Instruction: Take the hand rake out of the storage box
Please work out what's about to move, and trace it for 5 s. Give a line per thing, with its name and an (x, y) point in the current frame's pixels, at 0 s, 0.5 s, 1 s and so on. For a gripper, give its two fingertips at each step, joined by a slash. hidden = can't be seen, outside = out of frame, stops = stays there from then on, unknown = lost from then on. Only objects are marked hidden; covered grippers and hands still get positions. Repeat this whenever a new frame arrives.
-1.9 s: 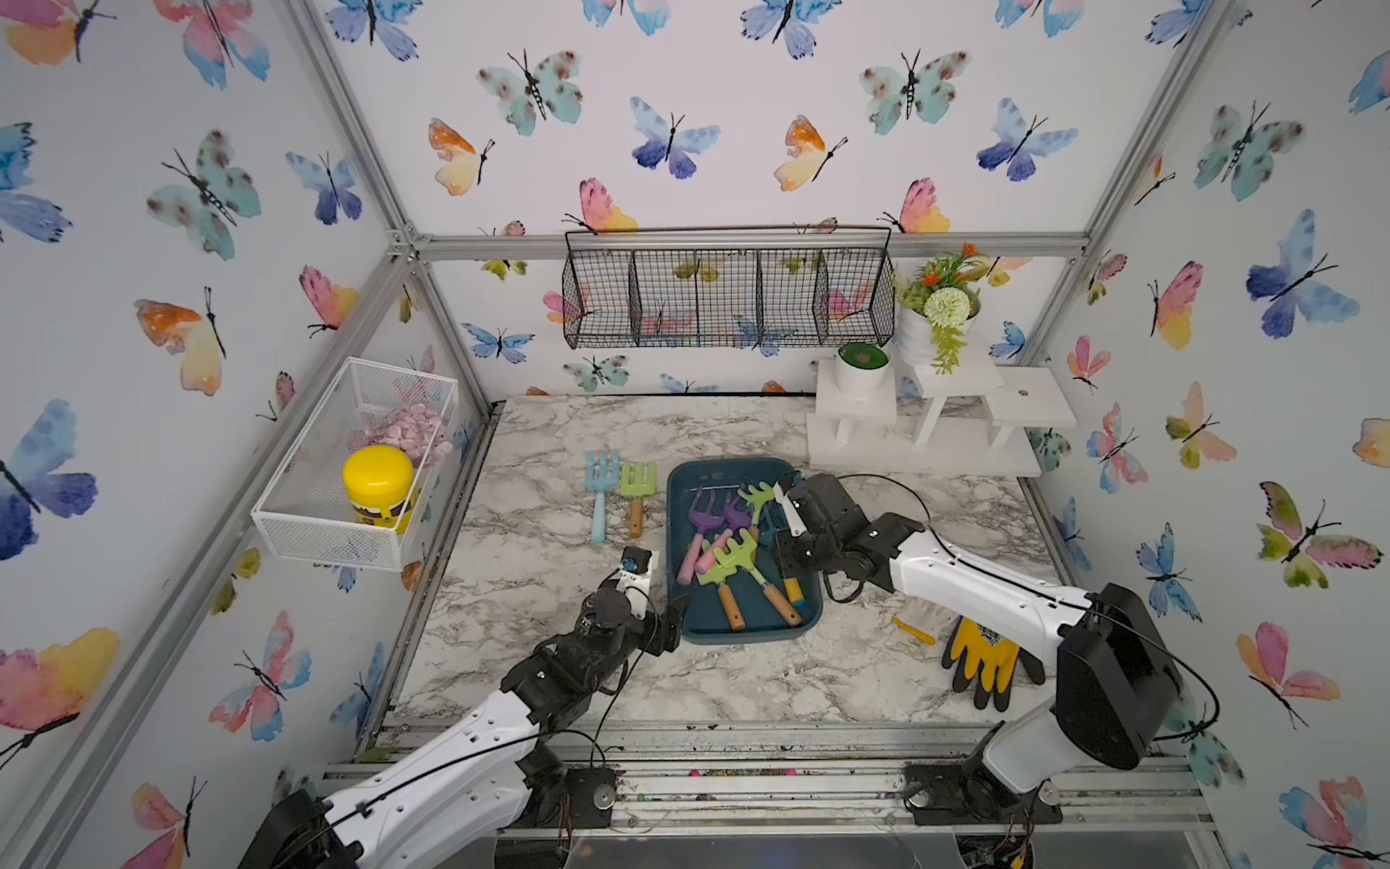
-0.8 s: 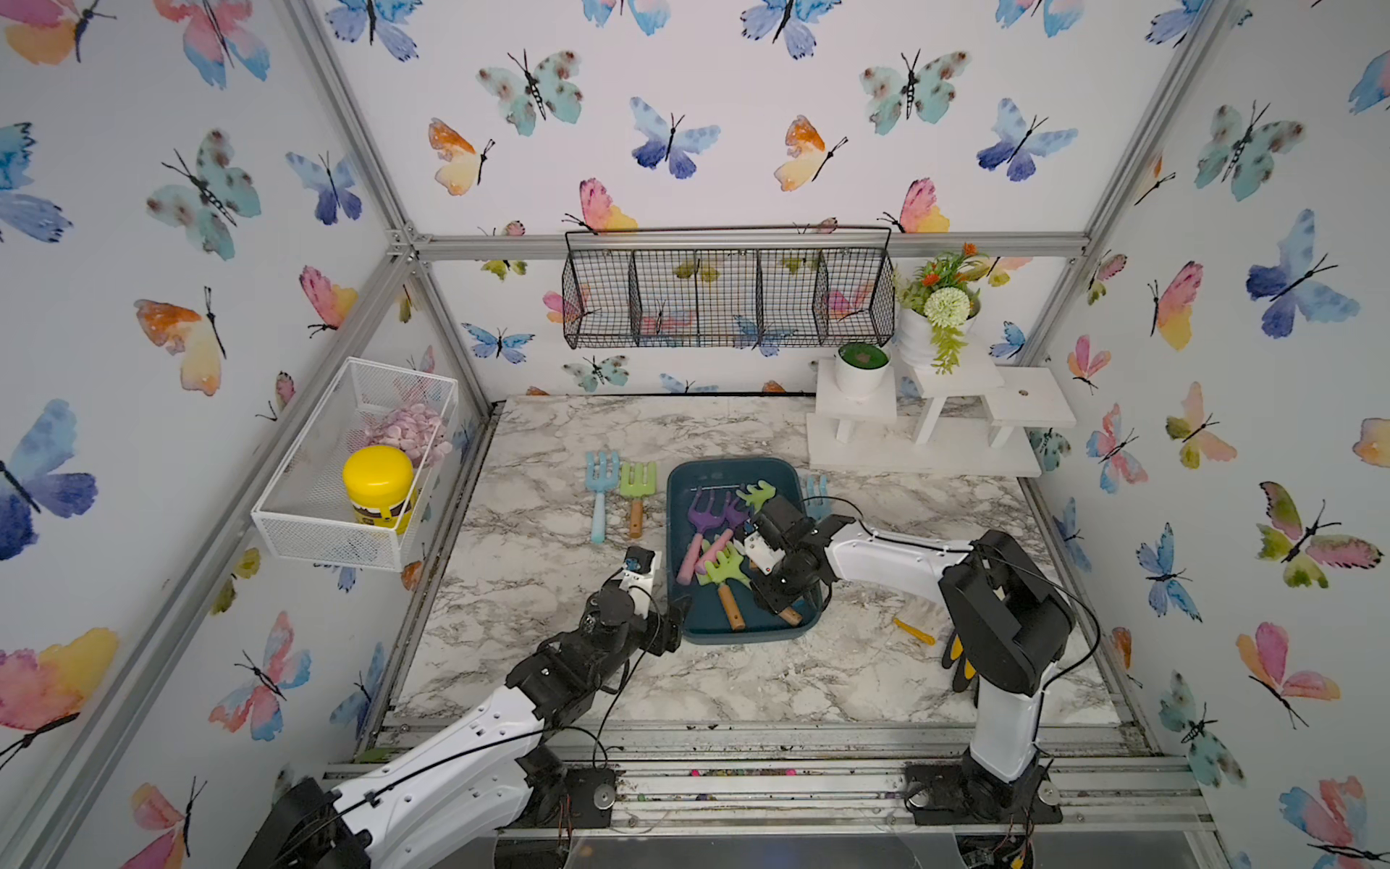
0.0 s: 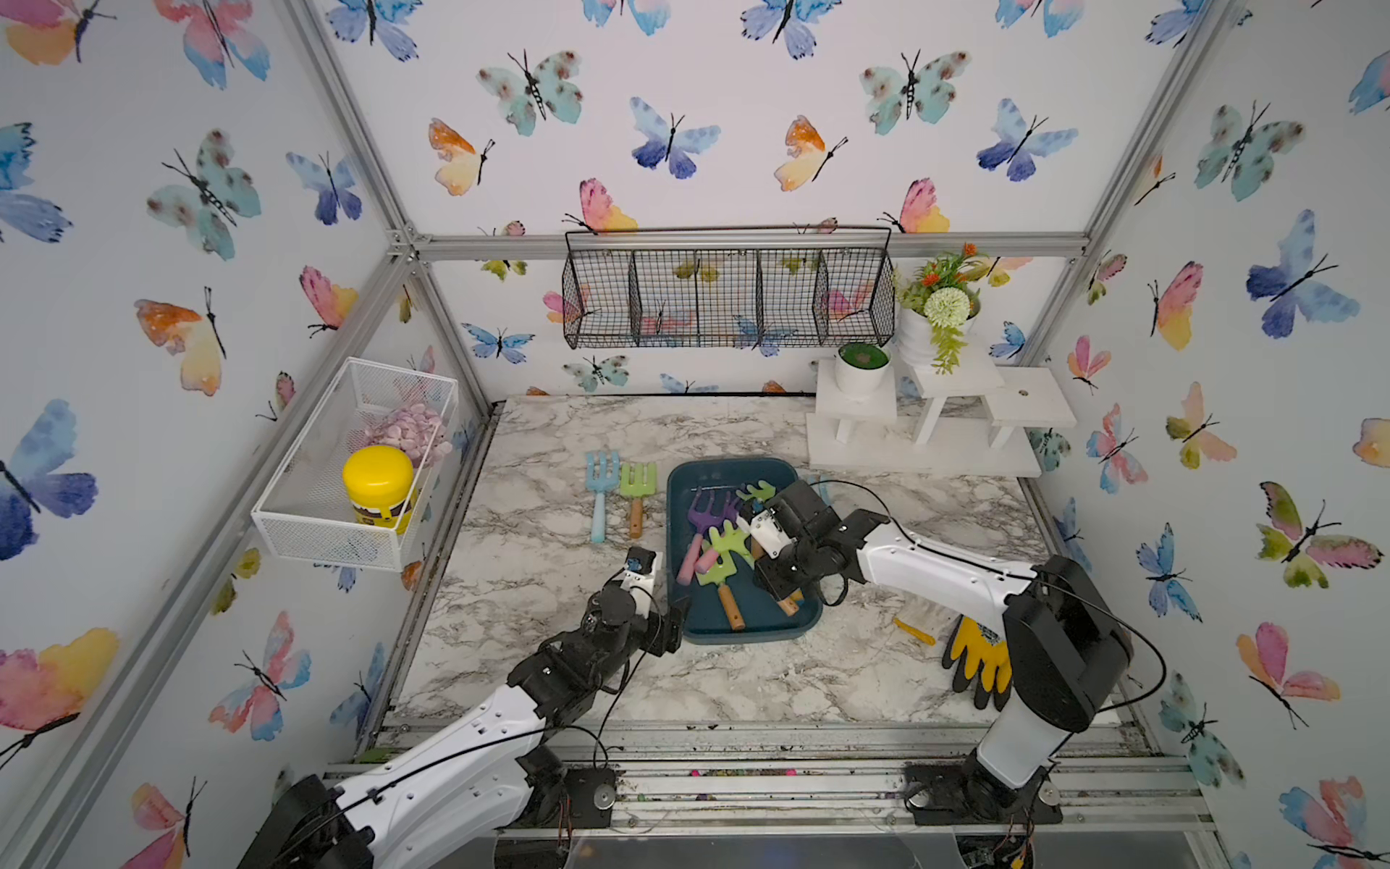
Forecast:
green hand rake with wooden handle: (754, 567) (779, 533) (812, 524) (846, 522) (860, 520) stops
robot's left gripper: (647, 585)/(690, 601) (647, 585)/(690, 601) (648, 585)/(691, 602) (650, 587)/(693, 604) (651, 587)/(693, 604) (651, 587)/(693, 604) (651, 587)/(693, 604) (651, 588)/(693, 605) (653, 581)/(696, 598) (692, 560)/(732, 576) (717, 543)/(749, 556)
robot's right gripper: (751, 578)/(761, 571) (777, 540)/(789, 535) (848, 526)/(860, 524) (862, 525)/(874, 524) (861, 531)/(873, 530) (856, 519)/(867, 519) (849, 523)/(870, 522) (850, 513)/(890, 512) (845, 524)/(885, 523) (842, 535)/(873, 532) (850, 544)/(880, 538)

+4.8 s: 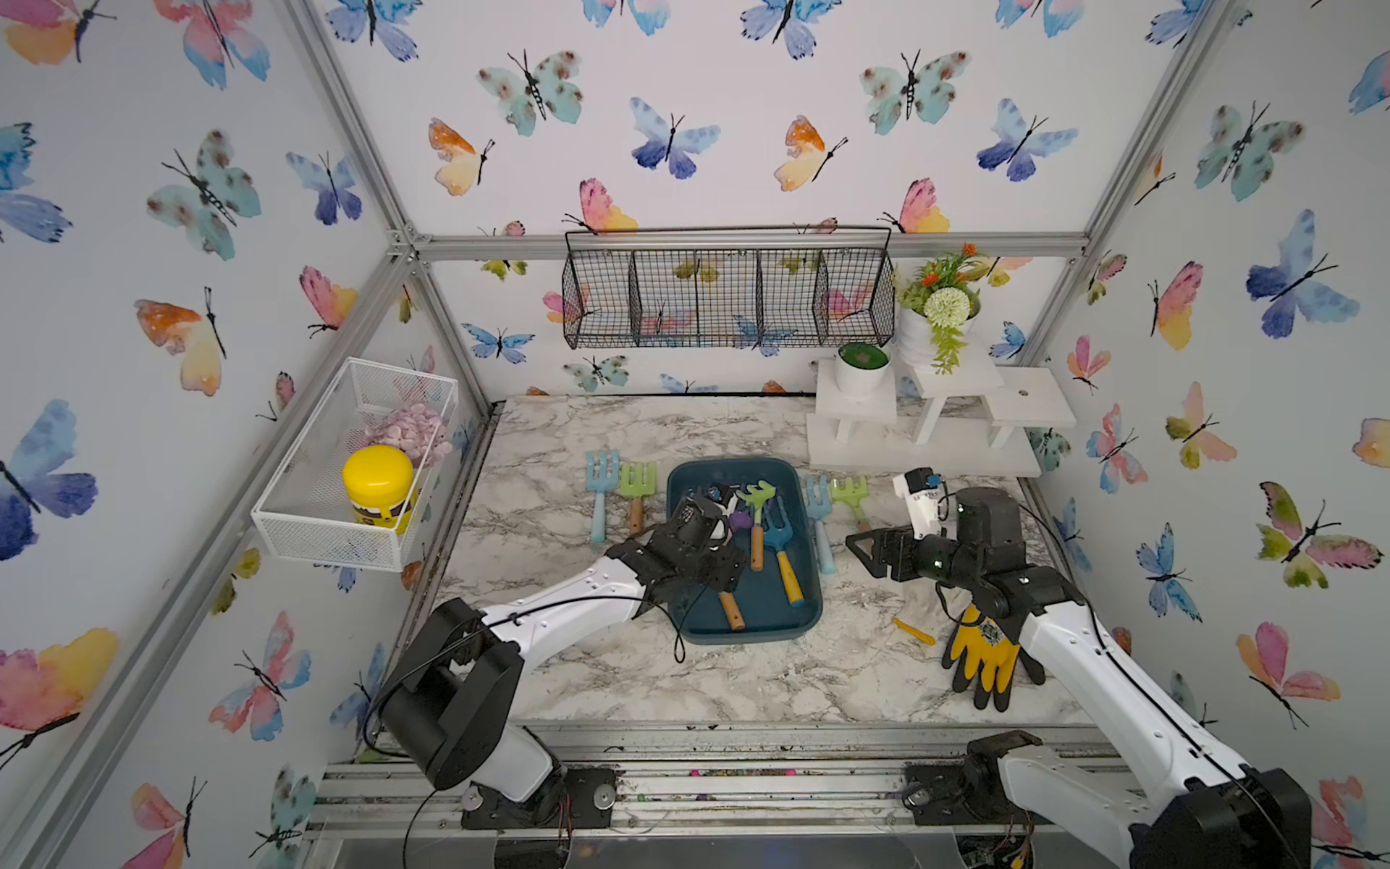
purple rake with pink handle: (723, 537) (723, 537) (723, 537) (723, 537) (723, 538) (722, 536) (710, 523) (672, 524) (641, 555) (636, 587) (638, 594)
robot's left gripper: (708, 547)/(746, 562) (716, 543)/(747, 555) (713, 529)/(740, 541) (713, 536)/(739, 548) (718, 538)/(735, 546) (713, 541)/(724, 546) (700, 523)/(712, 528) (654, 528)/(668, 531) (618, 570)/(631, 570) (624, 592)/(637, 592) (634, 594)/(647, 593)

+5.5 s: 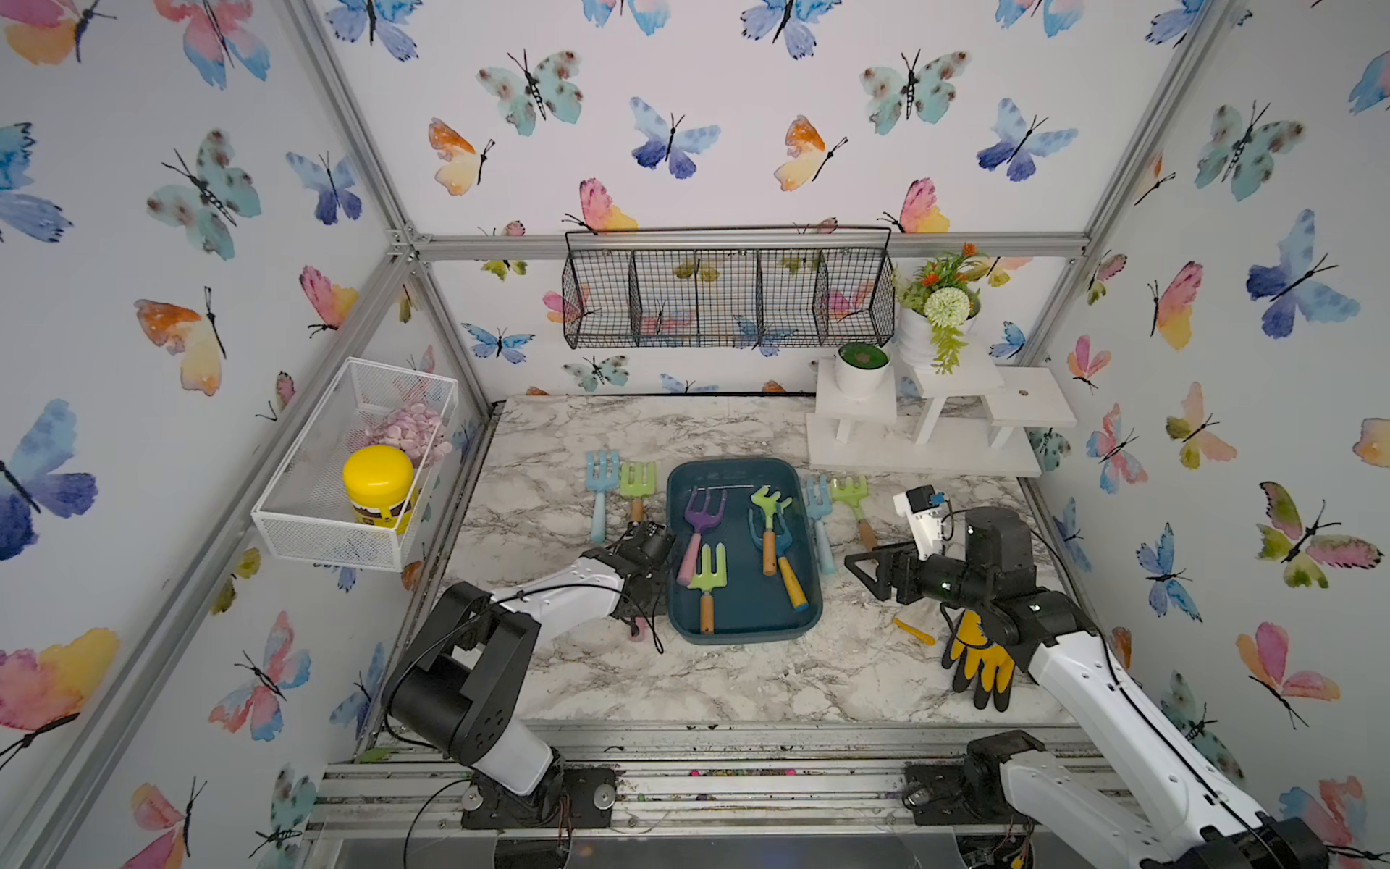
robot's left gripper: (634, 601)/(648, 601) (624, 597)/(657, 597) (628, 558)/(665, 559) (684, 530)/(711, 537) (693, 532)/(721, 538) (683, 538)/(725, 546) stops

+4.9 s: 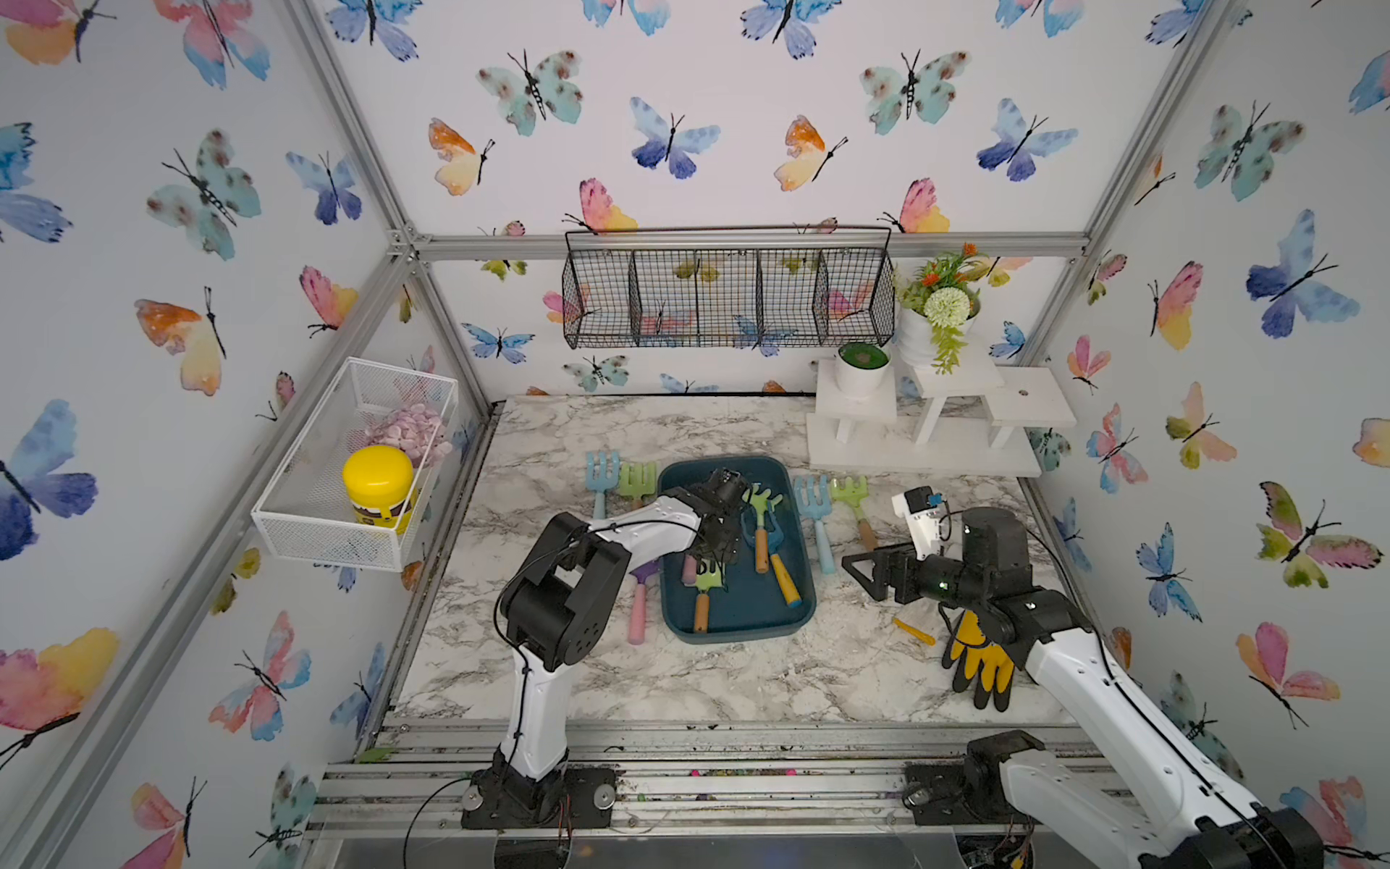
purple fork with pink handle: (699, 539) (703, 541) (706, 543) (705, 540) (702, 532) (671, 531) (615, 557) (599, 579) stops
robot's left gripper: (688, 542)/(728, 550) (703, 543)/(735, 552) (706, 544)/(727, 550) (705, 543)/(719, 547) (699, 528)/(712, 530) (667, 527)/(680, 529) (601, 562)/(615, 561) (593, 586)/(606, 585) stops

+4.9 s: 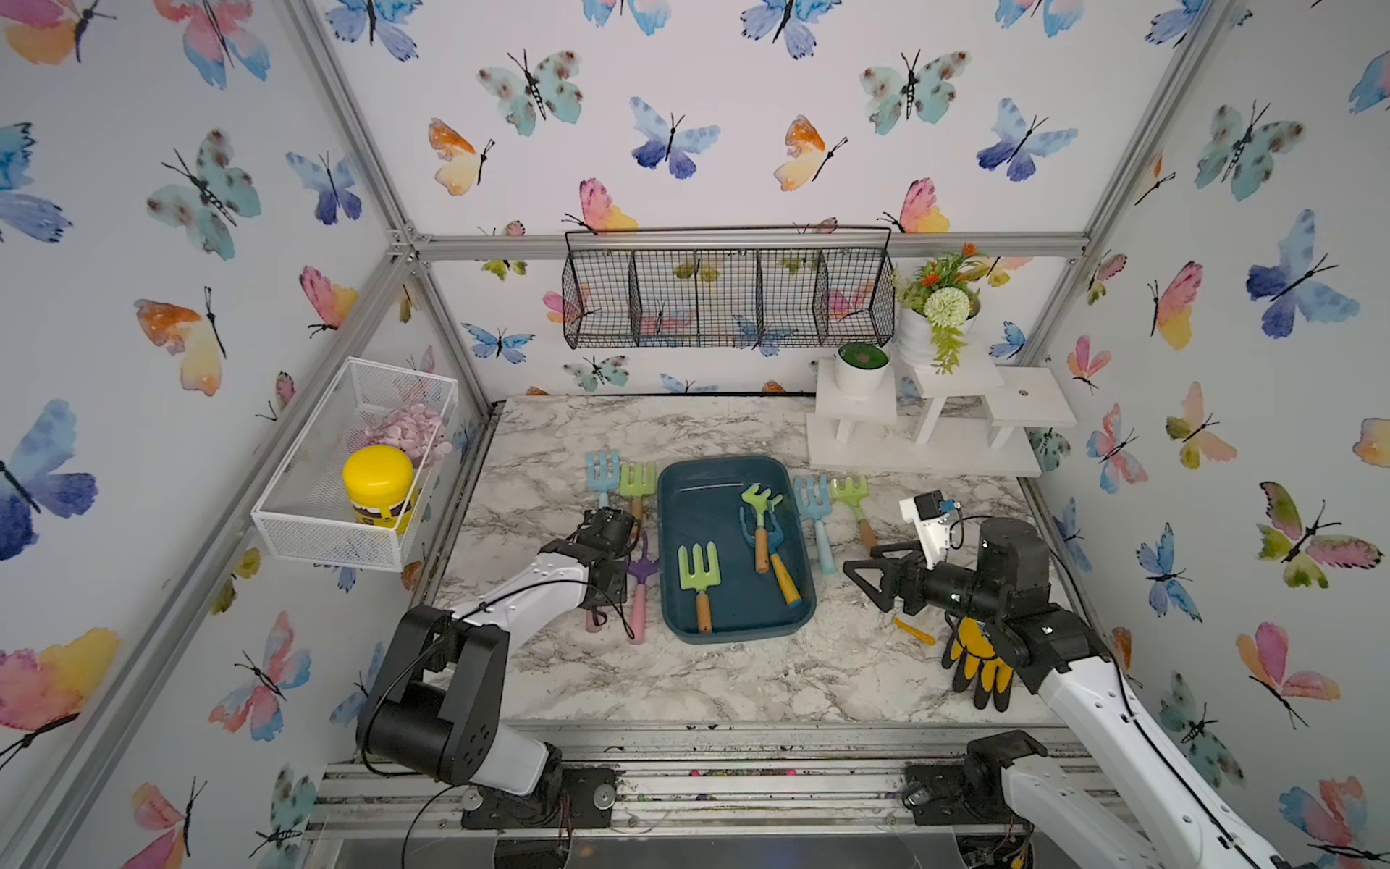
robot's left gripper: (589, 590)/(602, 589) (592, 594)/(599, 594) (574, 598)/(614, 596) (582, 605)/(607, 603) (588, 605)/(602, 604) (593, 615)/(609, 614) (571, 581)/(625, 576) (579, 560)/(631, 555) (602, 585)/(649, 587) stops
robot's right gripper: (845, 568)/(870, 553) (845, 568)/(870, 554) (842, 571)/(867, 555) (841, 572)/(865, 556) (841, 572)/(865, 556) (840, 573)/(864, 557) (837, 573)/(861, 559) (833, 553)/(859, 548) (800, 522)/(829, 517) (769, 533)/(799, 528) (754, 532)/(778, 528)

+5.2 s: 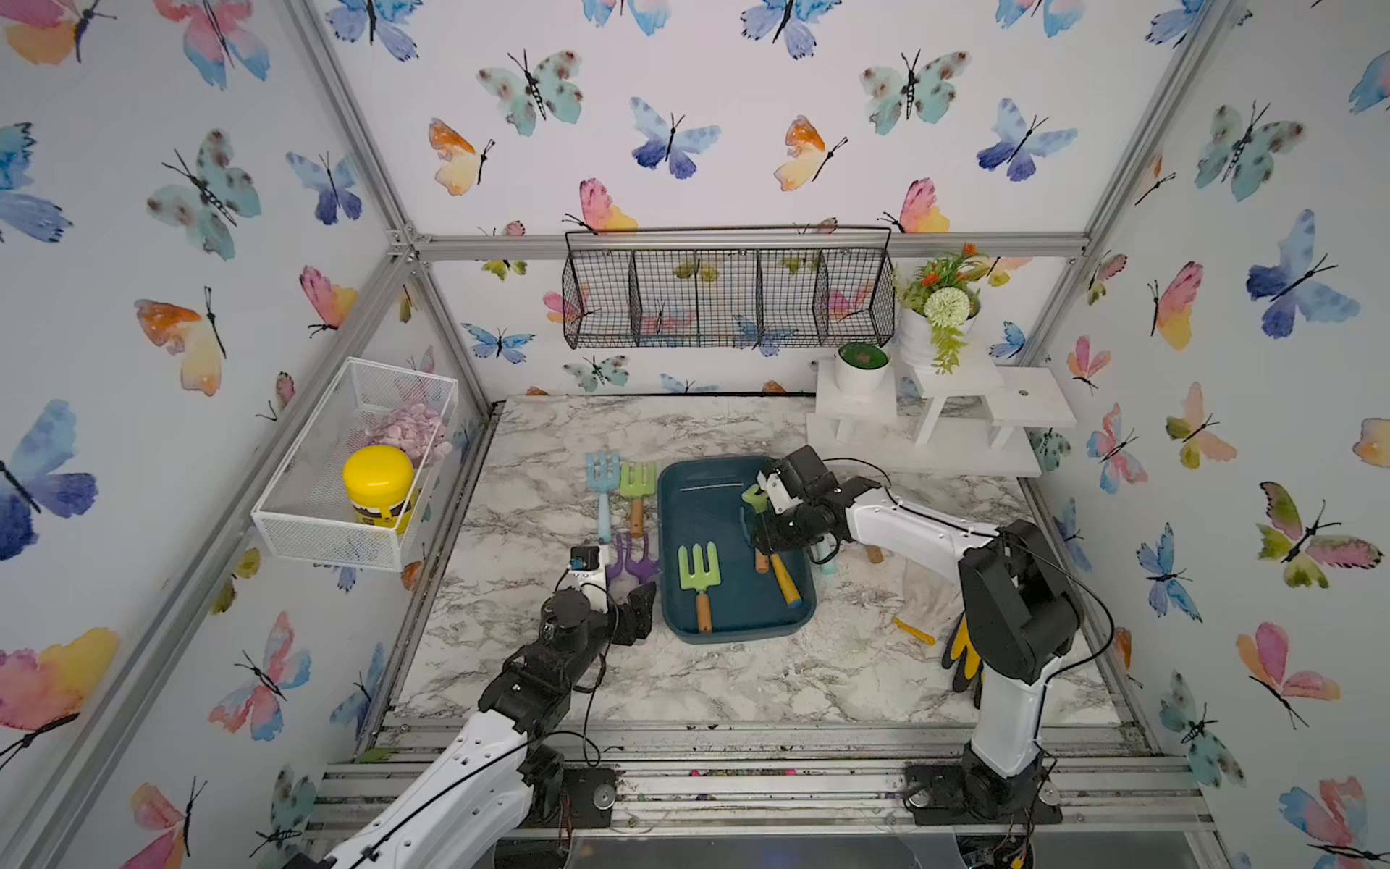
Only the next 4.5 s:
small green rake with wooden handle: (762, 530) (762, 529) (758, 526) (763, 507) (792, 505) (837, 514) (882, 524) stops
robot's right gripper: (750, 535)/(774, 531) (742, 536)/(765, 533) (747, 537)/(763, 535) (756, 529)/(768, 527) (770, 504)/(782, 502) (825, 548)/(837, 547) (879, 536)/(892, 537) (892, 516)/(904, 516) (889, 530)/(901, 530) (887, 536)/(900, 536)

